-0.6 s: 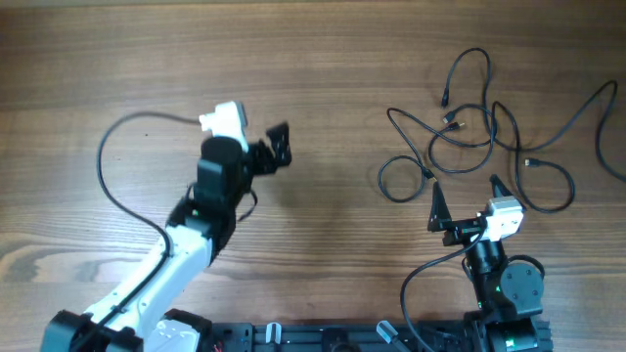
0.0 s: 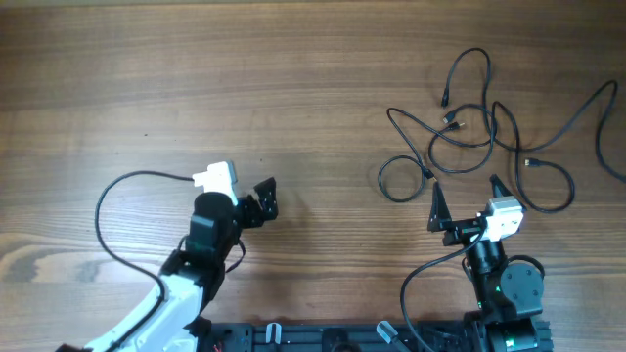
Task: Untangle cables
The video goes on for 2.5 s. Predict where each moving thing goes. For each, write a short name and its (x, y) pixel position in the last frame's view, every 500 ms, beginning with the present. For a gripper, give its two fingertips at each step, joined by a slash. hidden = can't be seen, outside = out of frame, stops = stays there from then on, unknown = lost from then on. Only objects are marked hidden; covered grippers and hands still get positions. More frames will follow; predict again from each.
robot's left gripper: (232, 188)/(272, 182) (220, 206)/(259, 201) (193, 191)/(237, 189) (168, 190)/(214, 183) stops

